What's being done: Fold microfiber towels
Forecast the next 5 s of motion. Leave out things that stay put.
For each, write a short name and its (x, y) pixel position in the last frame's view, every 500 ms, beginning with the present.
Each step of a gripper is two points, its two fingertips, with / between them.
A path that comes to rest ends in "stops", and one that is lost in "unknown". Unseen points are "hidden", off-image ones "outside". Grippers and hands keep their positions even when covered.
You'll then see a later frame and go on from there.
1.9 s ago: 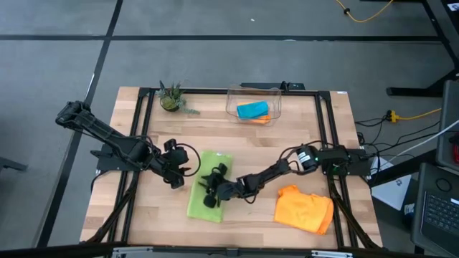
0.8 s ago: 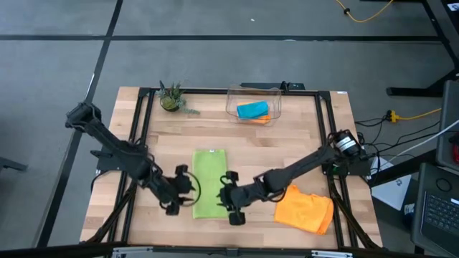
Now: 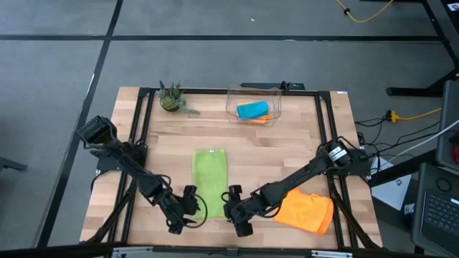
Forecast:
robot's left gripper: (200, 211)/(196, 222) (201, 212)/(197, 223) (201, 211)/(197, 222) (199, 211)/(195, 222) (198, 214)/(197, 216) (196, 221)/(196, 221) (191, 199)/(191, 199) (194, 176)/(194, 177) (193, 170)/(193, 174) (187, 157)/(188, 164) (165, 187)/(164, 194)
robot's right gripper: (228, 221)/(225, 207) (227, 224)/(224, 210) (229, 221)/(226, 211) (230, 216)/(229, 212) (230, 214)/(229, 213) (228, 214)/(228, 214) (218, 190)/(218, 190) (216, 171)/(216, 171) (217, 170)/(217, 166) (217, 164)/(218, 156) (251, 177)/(250, 170)

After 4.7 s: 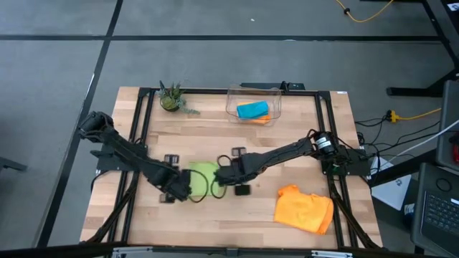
green microfiber towel: (203, 178) (203, 178) (203, 178) (203, 178) (203, 178) (203, 178) (204, 178) (203, 184) (203, 189) (204, 194) (205, 199)
robot's left gripper: (176, 175)/(175, 182) (164, 188)/(163, 195) (181, 191)/(180, 198) (189, 189)/(188, 197) (191, 190)/(189, 201) (191, 188)/(190, 199) (191, 189)/(190, 198) (191, 193)/(191, 196) (194, 204)/(194, 204) (195, 220)/(195, 220) (197, 221)/(197, 221)
robot's right gripper: (236, 173)/(236, 165) (248, 177)/(248, 170) (224, 196)/(224, 189) (216, 198)/(216, 190) (216, 201)/(215, 188) (219, 200)/(218, 188) (220, 198)/(220, 187) (220, 193)/(220, 192) (220, 199)/(220, 199) (225, 218)/(225, 217) (223, 216)/(223, 216)

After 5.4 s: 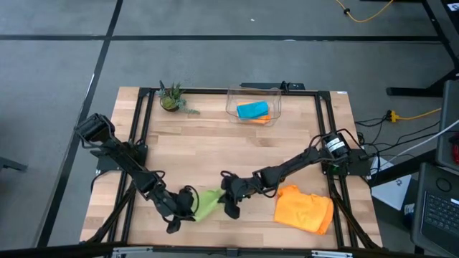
green microfiber towel: (205, 204) (205, 200) (204, 199) (204, 198) (204, 198) stops
robot's left gripper: (196, 219)/(195, 221) (195, 215)/(195, 217) (190, 214)/(189, 220) (193, 197)/(193, 202) (195, 196)/(194, 202) (195, 199)/(194, 205) (196, 202)/(195, 208) (190, 199)/(189, 204) (199, 194)/(197, 201) (208, 202)/(207, 208) (202, 198)/(201, 204)
robot's right gripper: (218, 202)/(218, 202) (217, 191)/(217, 191) (218, 191)/(219, 191) (218, 192)/(219, 192) (219, 192)/(219, 192) (217, 190)/(217, 189) (217, 185)/(218, 184) stops

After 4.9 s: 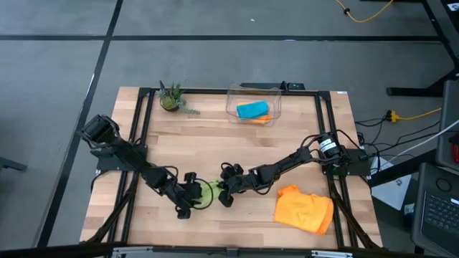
robot's left gripper: (202, 198)/(201, 204) (201, 199)/(200, 205) (201, 199)/(200, 205) (204, 199)/(203, 205) (194, 195)/(194, 202) (190, 194)/(190, 200) (191, 201)/(190, 207) (199, 215)/(198, 221) (194, 210)/(193, 217) (193, 200)/(192, 206) (206, 179)/(204, 185)
robot's right gripper: (218, 187)/(219, 186) (216, 184)/(216, 180) (208, 191)/(209, 188) (209, 187)/(210, 184) (207, 185)/(208, 181) (211, 189)/(212, 186) (209, 193)/(208, 190) (213, 178)/(213, 175) (218, 183)/(219, 180) (225, 199)/(225, 195) (226, 209)/(226, 205)

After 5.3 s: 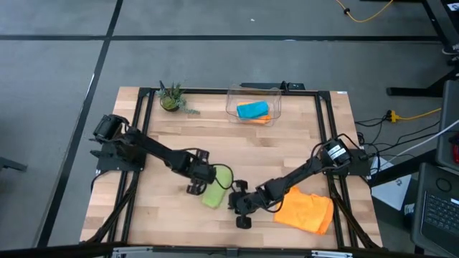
green microfiber towel: (217, 187) (216, 188) (216, 188) (216, 188) (217, 189) (219, 191) (219, 190) (221, 187) (233, 155) (248, 113) (254, 103)
robot's left gripper: (206, 172)/(205, 178) (189, 187)/(188, 191) (190, 176)/(190, 178) (200, 177)/(201, 178) (206, 183)/(206, 184) (212, 187)/(212, 189) (211, 187)/(211, 189) (211, 187)/(211, 189) (208, 182)/(209, 184) (210, 178)/(210, 180) (210, 175)/(210, 177)
robot's right gripper: (229, 209)/(229, 205) (228, 196)/(227, 193) (222, 188)/(222, 182) (228, 198)/(222, 186) (225, 193)/(218, 185) (223, 191)/(216, 184) (223, 191)/(218, 186) (221, 188)/(220, 187) (231, 163)/(231, 162) (253, 101)/(254, 100) (256, 106)/(256, 104)

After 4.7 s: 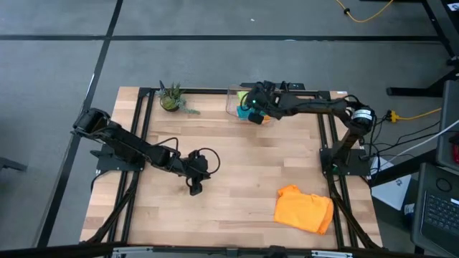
green microfiber towel: (253, 98) (254, 106) stops
robot's left gripper: (210, 176)/(210, 178) (210, 175)/(210, 177) (210, 175)/(210, 177) (206, 180)/(205, 182) (206, 171)/(206, 173) (207, 170)/(206, 173) (208, 165)/(208, 168) (209, 163)/(208, 165) stops
robot's right gripper: (255, 99)/(255, 98) (255, 110)/(257, 106) (252, 114)/(255, 103) (254, 116)/(260, 104) (263, 127)/(269, 115) (260, 138)/(266, 126) (267, 143)/(274, 132) (285, 182)/(289, 168) (280, 226)/(283, 213) (277, 223)/(279, 211) (264, 219)/(263, 206)

